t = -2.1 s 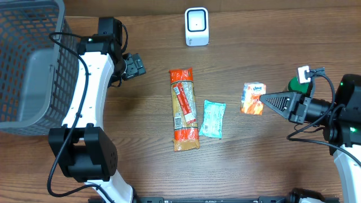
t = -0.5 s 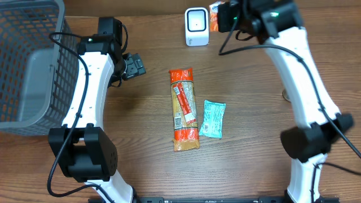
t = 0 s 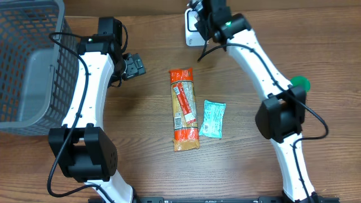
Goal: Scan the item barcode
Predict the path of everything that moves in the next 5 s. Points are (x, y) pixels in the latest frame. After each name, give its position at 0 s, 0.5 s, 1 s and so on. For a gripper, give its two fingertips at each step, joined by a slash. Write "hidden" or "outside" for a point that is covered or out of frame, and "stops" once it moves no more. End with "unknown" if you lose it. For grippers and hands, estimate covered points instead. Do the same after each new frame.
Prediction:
small orange packet: hidden hidden hidden hidden hidden (253, 78) (269, 92) (272, 95) (272, 95) (280, 95) (285, 95)
jar with green lid: (297, 89) (297, 89) (297, 89) (297, 89) (297, 89) (297, 89) (297, 89) (297, 89) hidden hidden (306, 89)
robot's right gripper: (207, 19)/(207, 19) (199, 11)/(199, 11) (199, 20)/(199, 20) (199, 19)/(199, 19) (223, 18)/(223, 18) (256, 75)/(256, 75) (268, 95)/(274, 94) (264, 92)/(264, 92) (257, 91)/(257, 91) (277, 96)/(277, 96) (254, 93)/(257, 94)

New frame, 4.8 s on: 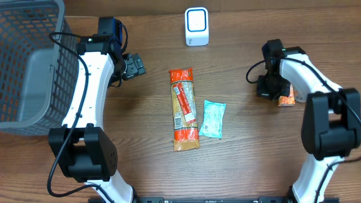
teal wipes packet: (213, 119) (213, 119) (213, 119) (233, 117) (230, 120) stops
robot's left gripper: (113, 83)/(139, 72) (113, 83)/(139, 72) (113, 83)/(139, 72) (113, 83)/(139, 72) (113, 83)/(139, 72) (117, 77)/(142, 66) (182, 93)/(182, 93) (215, 120)/(215, 120) (215, 123)/(215, 123) stops
robot's right gripper: (269, 97)/(270, 97) (230, 94)/(232, 94) (211, 112)/(214, 111) (240, 113)/(243, 112) (235, 117)/(240, 117) (245, 109)/(255, 110) (241, 108)/(255, 109) (251, 105)/(264, 107) (246, 114)/(258, 116) (239, 114)/(252, 117) (235, 113)/(243, 116)

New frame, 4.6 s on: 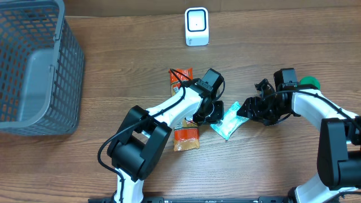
teal wipes packet: (230, 121) (230, 121) (230, 121) (230, 119) (233, 109) (237, 100) hidden hidden hidden hidden hidden
robot's left gripper: (217, 123)/(218, 123) (217, 123)/(217, 123) (215, 124)/(215, 124) (193, 81)/(193, 81) (132, 70)/(133, 70) (104, 75)/(132, 65) stops
robot's right gripper: (238, 114)/(251, 118) (235, 115)/(242, 118) (237, 117)/(238, 118) (237, 117)/(237, 118) (238, 106)/(239, 106) (243, 99)/(244, 99) (249, 58)/(250, 57) (233, 29)/(234, 27) (211, 16)/(212, 14) (204, 2)/(205, 0) (198, 1)/outside

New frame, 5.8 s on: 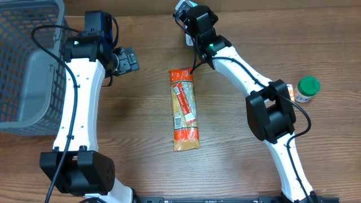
teal wipes packet: (187, 9) (187, 10) hidden (235, 64) (252, 97) (258, 108) (258, 111) (262, 110) (274, 109) stops
robot's right gripper: (199, 12)/(200, 11) (197, 16)/(198, 15) (197, 14)/(198, 13) (223, 32)/(224, 31) (255, 92)/(256, 92) (252, 91)/(270, 87) (232, 98)/(246, 98) (247, 110)/(248, 110) (262, 111)/(263, 111) (265, 109)/(265, 109) (218, 91)/(226, 91)

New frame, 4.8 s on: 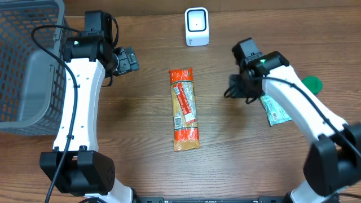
robot's left gripper: (104, 75)/(132, 65) (104, 75)/(132, 65) (104, 75)/(132, 65) (110, 75)/(138, 64) (149, 81)/(150, 81) (177, 98)/(178, 98) (181, 102)/(181, 102) stops
robot's right gripper: (236, 94)/(248, 93) (201, 102)/(211, 101) (195, 113)/(206, 112) (195, 113)/(207, 113) (194, 115)/(206, 115) (197, 115)/(207, 115) (194, 115)/(203, 115) (192, 116)/(201, 117) (187, 118)/(195, 118) (190, 116)/(195, 117) (190, 116)/(194, 117)

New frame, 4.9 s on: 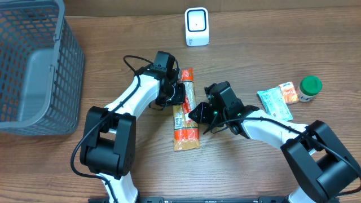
red stick sachet: (184, 103) (184, 103) (184, 103) (184, 105) (184, 105) (184, 105) (184, 105) (186, 106) (185, 108) (184, 111) (190, 112)
robot's left gripper: (181, 102)/(182, 102) (182, 102)/(182, 102) (182, 102)/(182, 102) (178, 90)/(179, 90) (175, 90)/(175, 90) (178, 89)/(178, 89) (180, 91)/(180, 91) (160, 66)/(160, 66) (140, 62)/(140, 62) (154, 76)/(154, 76) (123, 70)/(138, 67)
robot's right gripper: (190, 116)/(194, 117) (189, 115)/(193, 116) (191, 117)/(191, 117) (191, 119)/(192, 119) (191, 119)/(192, 119) (191, 119)/(192, 119) (191, 119)/(192, 119) (191, 120)/(191, 120) (193, 119)/(193, 119) (193, 131)/(193, 131) (211, 131)/(211, 131)

